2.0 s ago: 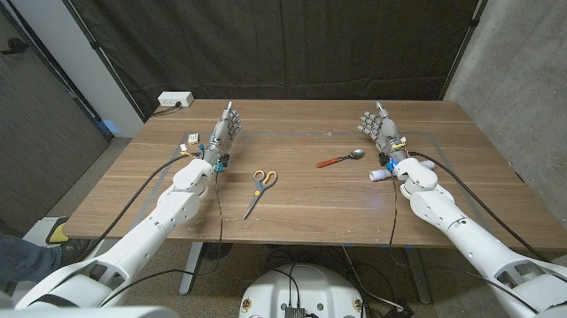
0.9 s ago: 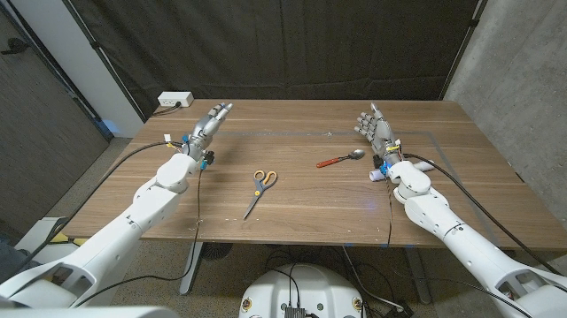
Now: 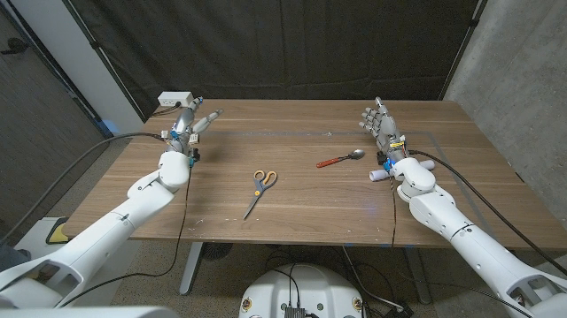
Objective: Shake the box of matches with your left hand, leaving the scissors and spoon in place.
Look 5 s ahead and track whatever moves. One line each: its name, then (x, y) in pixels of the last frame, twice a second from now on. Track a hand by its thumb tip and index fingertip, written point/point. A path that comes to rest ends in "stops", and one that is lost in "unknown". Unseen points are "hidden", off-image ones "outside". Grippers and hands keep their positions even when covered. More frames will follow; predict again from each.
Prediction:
left robot hand: (222, 110)/(201, 98) (216, 113)/(192, 95) (210, 119)/(188, 98) (203, 123)/(186, 101) (195, 127)/(184, 102) (193, 129)/(187, 107) (193, 132)/(190, 113) (194, 137)/(190, 119) (194, 141)/(193, 125) (194, 142)/(194, 129) (194, 142)/(195, 131)

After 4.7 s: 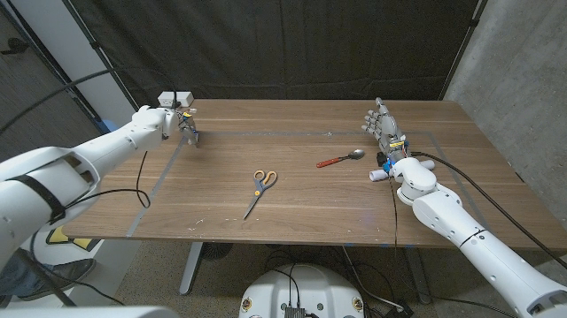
small box of matches: (193, 139) (194, 139) (194, 139) (196, 138) (197, 137) (194, 141) (209, 143) (221, 137) (225, 128) (234, 114) (245, 101)
left robot hand: (194, 142)/(195, 131) (194, 142)/(195, 132) (194, 142)/(196, 133) (196, 142)/(198, 133) (197, 141)/(199, 132) (192, 145)/(196, 136) (206, 146)/(211, 137) (219, 139)/(224, 131) (223, 130)/(229, 122) (230, 118)/(236, 108) (242, 106)/(245, 94)
right robot hand: (377, 98)/(369, 111) (377, 98)/(369, 111) (377, 98)/(368, 111) (376, 97)/(367, 111) (375, 96)/(367, 110) (378, 98)/(368, 111) (383, 100)/(372, 113) (386, 101)/(375, 113) (389, 102)/(377, 114) stops

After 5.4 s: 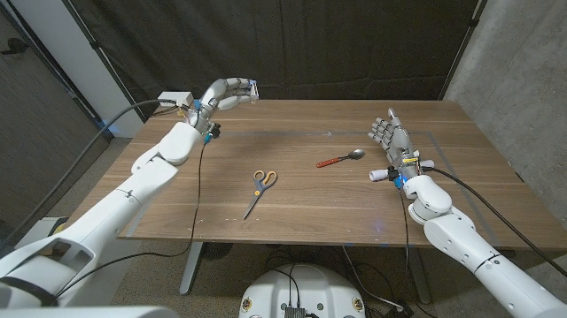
small box of matches: (254, 91) (249, 94) (237, 82) (254, 68) (290, 80) (285, 94) (269, 84) (267, 93) (258, 81) (237, 55) (243, 47)
left robot hand: (252, 98)/(253, 84) (249, 98)/(248, 86) (237, 87)/(232, 73) (254, 75)/(252, 59) (288, 86)/(292, 72) (282, 100)/(288, 86) (266, 91)/(271, 76) (265, 99)/(268, 86) (257, 86)/(256, 72) (239, 62)/(233, 45) (245, 53)/(240, 37)

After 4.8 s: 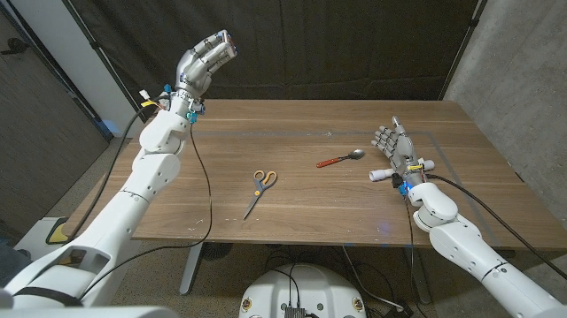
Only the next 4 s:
small box of matches: (229, 43) (258, 53) (265, 67) (265, 76) (257, 77) (246, 74) (229, 61) (245, 58) (263, 71)
left robot hand: (232, 50)/(225, 33) (258, 60)/(256, 43) (263, 75)/(265, 58) (263, 85)/(266, 66) (256, 84)/(256, 67) (246, 79)/(244, 64) (231, 67)/(225, 51) (245, 64)/(242, 48) (262, 78)/(262, 61)

